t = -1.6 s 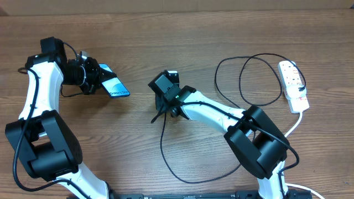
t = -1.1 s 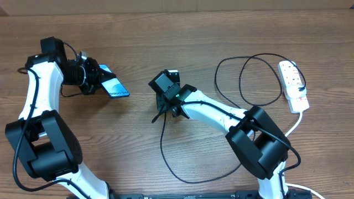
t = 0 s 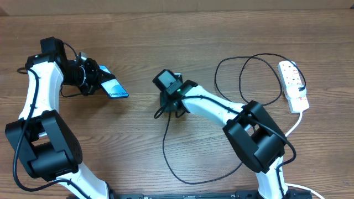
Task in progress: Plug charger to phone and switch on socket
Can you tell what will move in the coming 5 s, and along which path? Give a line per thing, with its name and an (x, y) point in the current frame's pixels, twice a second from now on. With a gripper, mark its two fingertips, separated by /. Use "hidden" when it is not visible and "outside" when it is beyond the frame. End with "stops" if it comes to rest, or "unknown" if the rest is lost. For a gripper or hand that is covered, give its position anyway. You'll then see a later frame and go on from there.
Galaxy S24+ phone: (112, 82) (120, 75) (127, 67) (134, 61) (139, 61) (139, 61) (138, 60) (137, 60) (135, 57) (131, 55) (129, 54)
black charging cable: (234, 108) (232, 109) (230, 110) (228, 111) (227, 109) (226, 108) (227, 107) (230, 106) stops
robot's left gripper: (113, 79)/(113, 79) (120, 67)/(120, 67) (125, 52)/(125, 52) (147, 54)/(147, 54) (148, 54)/(148, 54) (148, 54)/(148, 54) (148, 53)/(148, 53) (146, 53)/(146, 53) (144, 51)/(144, 51) (137, 49)/(137, 49) (134, 45)/(134, 45)
robot's right gripper: (173, 103)/(173, 103) (161, 99)/(161, 99) (151, 101)/(151, 101) (148, 103)/(148, 103) (147, 98)/(147, 98) (145, 94)/(145, 94) (149, 90)/(149, 90) (149, 86)/(149, 86) (149, 81)/(149, 81) (150, 77)/(150, 77) (147, 72)/(147, 72)

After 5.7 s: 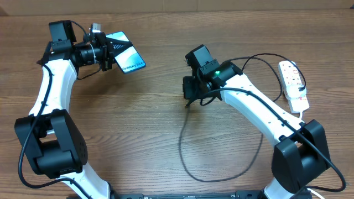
Galaxy S24+ phone: (126, 53) (126, 53) (126, 54) (126, 54) (126, 55) (126, 56) (128, 54) (137, 45) (146, 36) (152, 33) (156, 34)
black charging cable: (239, 112) (244, 113) (248, 114) (248, 114) (248, 114) (247, 113) (244, 111) (239, 108) (235, 106) (232, 103) (231, 102)
robot's left gripper: (130, 46)/(130, 46) (130, 47)/(130, 47) (130, 47)/(130, 47) (130, 48)/(130, 48) (131, 50)/(131, 50) (131, 50)/(131, 50) (131, 46)/(131, 46) (136, 32)/(136, 32) (153, 24)/(153, 24) (163, 26)/(163, 26) (166, 27)/(166, 27)
robot's right gripper: (190, 92)/(190, 92) (207, 105)/(207, 105) (214, 108)/(217, 108) (212, 106)/(217, 106) (211, 105)/(216, 105) (213, 105)/(213, 105) (189, 86)/(189, 86) (176, 85)/(176, 85) (163, 83)/(163, 83) (162, 77)/(162, 77) (162, 71)/(162, 71)

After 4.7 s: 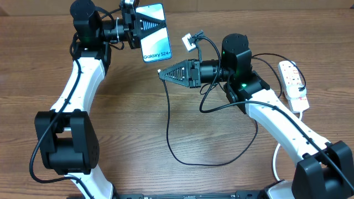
Galaxy S24+ phone: (154, 33) (158, 34) (158, 34) (157, 34) (157, 34) (157, 34) (157, 34) (156, 33) (155, 32) (152, 35) (149, 39)
black charging cable: (232, 103) (231, 101) (231, 101) (231, 101) (231, 101) (231, 101) (231, 101) (231, 101) (232, 101) (241, 107) (250, 113)
robot's left gripper: (163, 26)/(163, 26) (168, 27)/(168, 27) (168, 28)/(168, 28) (168, 28)/(168, 28) (168, 28)/(168, 28) (168, 28)/(168, 28) (168, 28)/(168, 28) (166, 26)/(166, 26) (166, 24)/(166, 24) (159, 29)/(159, 29) (157, 33)/(157, 33)
robot's right gripper: (162, 75)/(162, 75) (162, 70)/(162, 70) (162, 69)/(162, 69) (162, 69)/(162, 69) (162, 69)/(162, 69) (162, 68)/(162, 68) (162, 67)/(162, 67) (163, 65)/(163, 65) (164, 64)/(164, 64) (182, 85)/(182, 85) (218, 97)/(218, 97)

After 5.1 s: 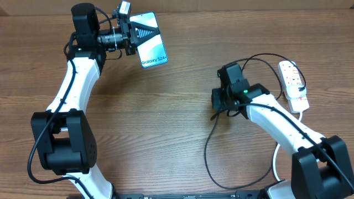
robot's right gripper: (219, 99)/(219, 99) (224, 117)/(225, 117) (224, 119)/(228, 119) (223, 116)/(226, 117) (222, 116)/(225, 116) (224, 116)/(224, 116) (224, 115)/(229, 114) (223, 113)/(225, 113) (222, 113)/(225, 113) (223, 114)/(224, 114) (220, 110)/(220, 110)

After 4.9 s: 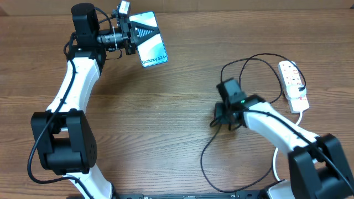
Galaxy S24+ phone: (149, 40) (148, 33) (151, 29) (158, 30) (165, 31) (171, 32) stops
black charging cable: (250, 116) (242, 108) (239, 105) (238, 104) (237, 103) stops
robot's left gripper: (157, 32)/(157, 32) (156, 25)/(156, 25) (161, 22)/(161, 22) (178, 20)/(178, 20) (179, 22)/(179, 22) (182, 24)/(182, 24) stops
robot's right gripper: (223, 115)/(223, 115) (184, 88)/(184, 88) (178, 80)/(178, 80) (176, 76)/(176, 76) (176, 75)/(176, 75) (176, 72)/(176, 72) (176, 69)/(176, 69) stops

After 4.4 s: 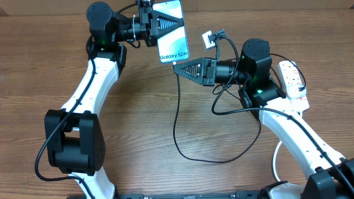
Galaxy S24+ phone: (171, 32) (171, 31) (170, 30) (171, 31) (171, 32) (173, 34) (173, 39) (175, 43) (178, 45) stops
robot's left gripper: (182, 24)/(182, 24) (181, 24)/(181, 24) (181, 23)/(181, 23) (182, 25)/(182, 25) (183, 26)/(183, 26) (190, 34)/(190, 34) (188, 37)/(188, 37) stops
robot's right gripper: (176, 69)/(176, 69) (177, 67)/(177, 67) (178, 66)/(178, 66) (178, 68)/(178, 68) (178, 68)/(178, 68) (179, 57)/(183, 59) (177, 69)/(181, 69) (178, 78)/(180, 78) stops

